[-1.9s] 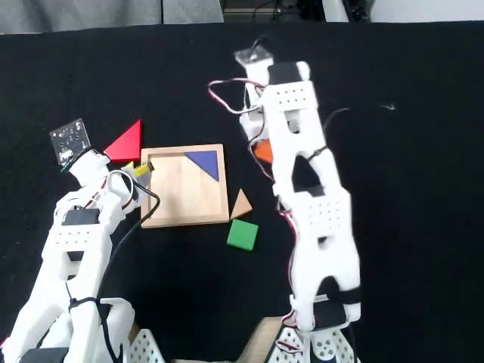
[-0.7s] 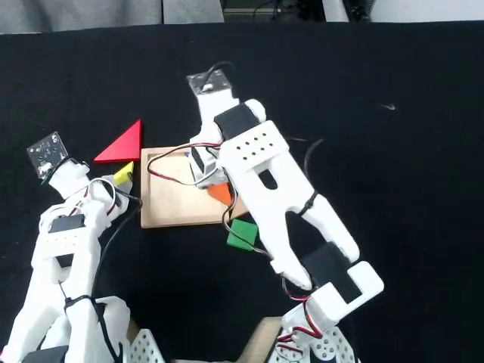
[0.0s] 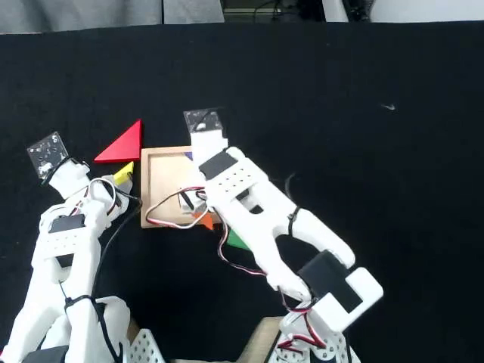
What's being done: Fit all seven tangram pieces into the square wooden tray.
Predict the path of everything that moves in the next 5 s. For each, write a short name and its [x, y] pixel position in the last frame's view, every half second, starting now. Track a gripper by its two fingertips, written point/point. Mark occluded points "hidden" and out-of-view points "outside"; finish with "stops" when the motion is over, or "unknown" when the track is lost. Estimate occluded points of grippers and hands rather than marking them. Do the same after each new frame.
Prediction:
orange parallelogram: [203, 210] [207, 198] [209, 195] [206, 193] [201, 194] [204, 194] [210, 193] stops
left gripper: [123, 183]/[132, 176] [123, 183]/[132, 176] [123, 183]/[132, 176] [123, 183]/[132, 176] [123, 183]/[132, 176] [123, 183]/[132, 176] [123, 183]/[132, 176] [105, 191]/[118, 183] [73, 189]/[104, 185] [91, 149]/[121, 150] [104, 138]/[134, 142]
right gripper: [192, 209]/[213, 205] [195, 195]/[217, 193] [197, 192]/[219, 190] [194, 192]/[219, 190] [188, 193]/[215, 188] [186, 196]/[209, 187] [187, 191]/[207, 182] [228, 189]/[251, 183] [277, 201]/[303, 197] [278, 205]/[303, 201] [278, 206]/[303, 202]

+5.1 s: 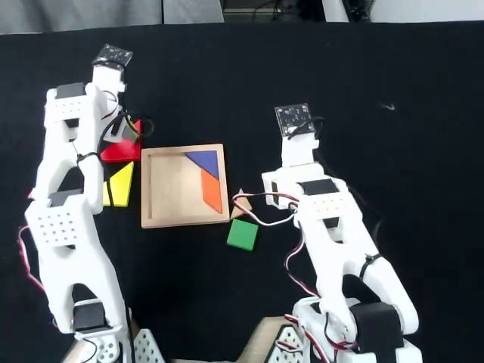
large red triangle: [125, 146] [108, 154] [91, 161] [84, 164] [83, 164] [76, 169] [73, 171] [81, 172] [101, 174] [121, 176] [134, 180]
left gripper: [106, 138]/[136, 141] [86, 145]/[120, 143] [66, 152]/[103, 144] [60, 157]/[100, 146] [65, 161]/[106, 149] [66, 169]/[105, 157] [66, 174]/[92, 168] [75, 175]/[90, 173] [95, 174]/[110, 173] [115, 173]/[130, 173] [127, 177]/[142, 177]

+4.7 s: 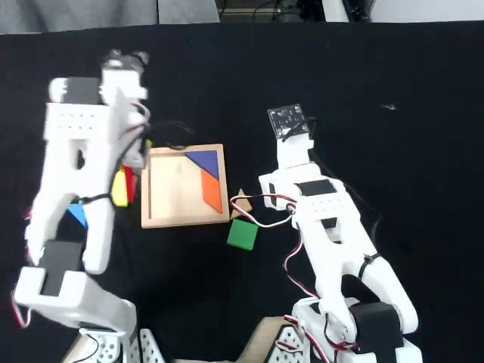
orange parallelogram: [212, 191] [212, 191] [212, 191] [212, 191] [211, 191] [207, 195] [207, 195] [207, 195] [207, 195] [207, 195] [205, 200]
large red triangle: [129, 177] [137, 182] [145, 187] [154, 192] [149, 193] [147, 196] [151, 195] [162, 191] [164, 191] [163, 189] [157, 197]
purple triangle: [206, 162] [206, 162] [206, 162] [206, 162] [206, 162] [203, 165] [203, 165] [203, 165] [203, 165] [203, 165] [198, 170]
square wooden tray: [184, 186] [184, 186] [184, 186] [184, 186] [182, 187] [179, 190] [179, 190] [179, 190] [179, 190] [179, 190] [176, 196]
left gripper: [123, 172]/[138, 173] [131, 180]/[145, 180] [139, 188]/[153, 187] [147, 195]/[160, 194] [140, 196]/[158, 195] [139, 197]/[170, 198] [144, 187]/[178, 187] [167, 170]/[200, 174] [169, 171]/[185, 173] [173, 169]/[183, 170] [169, 185]/[178, 188]

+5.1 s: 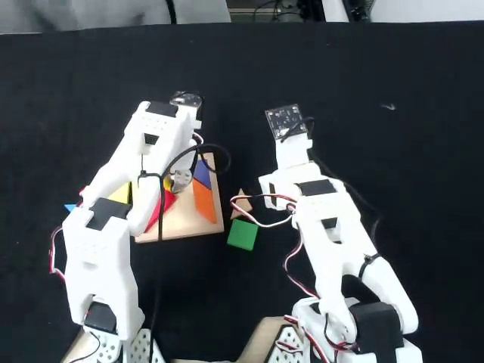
left gripper: [167, 190]/[176, 192] [132, 169]/[141, 172] [106, 159]/[115, 161] [115, 192]/[124, 190] [118, 208]/[130, 208] [110, 200]/[130, 207] [103, 191]/[131, 207] [97, 186]/[131, 206] [91, 188]/[126, 207] [85, 184]/[119, 201] [88, 186]/[119, 203]

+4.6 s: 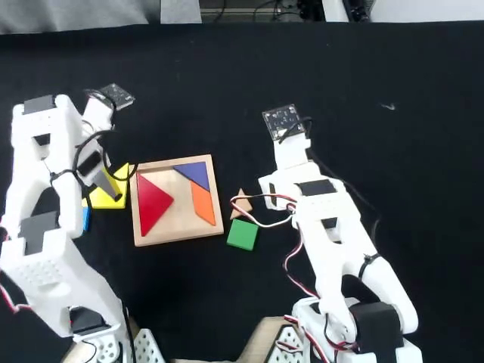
large yellow triangle: [110, 193] [109, 194] [107, 195] [104, 193] [96, 179] [88, 166] [100, 167] [123, 179] [147, 191] [169, 206] [179, 218]
small blue triangle: [79, 216] [80, 223] [82, 230] [82, 236] stops
left gripper: [84, 182]/[118, 200] [89, 187]/[120, 204] [94, 191]/[122, 208] [96, 192]/[121, 208] [88, 174]/[108, 187] [80, 157]/[96, 166] [92, 158]/[104, 167] [116, 172]/[127, 183] [141, 186]/[149, 199] [165, 201]/[168, 215] [175, 211]/[177, 226]
right gripper: [276, 207]/[300, 203] [276, 207]/[300, 203] [276, 207]/[300, 203] [276, 207]/[300, 203] [276, 207]/[300, 203] [276, 207]/[300, 203] [278, 207]/[302, 203] [281, 208]/[305, 204] [284, 208]/[309, 204] [293, 205]/[317, 202] [300, 203]/[324, 201]

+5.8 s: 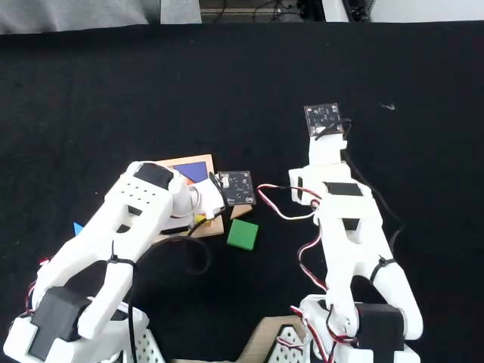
orange parallelogram: [197, 197] [197, 197] [197, 197] [197, 197] [197, 197] [197, 197] [197, 197] [199, 199] [207, 205] stops
left gripper: [174, 211]/[177, 233] [175, 211]/[179, 236] [171, 208]/[176, 234] [161, 201]/[167, 228] [153, 191]/[161, 215] [155, 184]/[165, 202] [169, 184]/[179, 191] [174, 193]/[182, 199] [178, 193]/[185, 197] [146, 177]/[155, 175] [128, 168]/[137, 162]

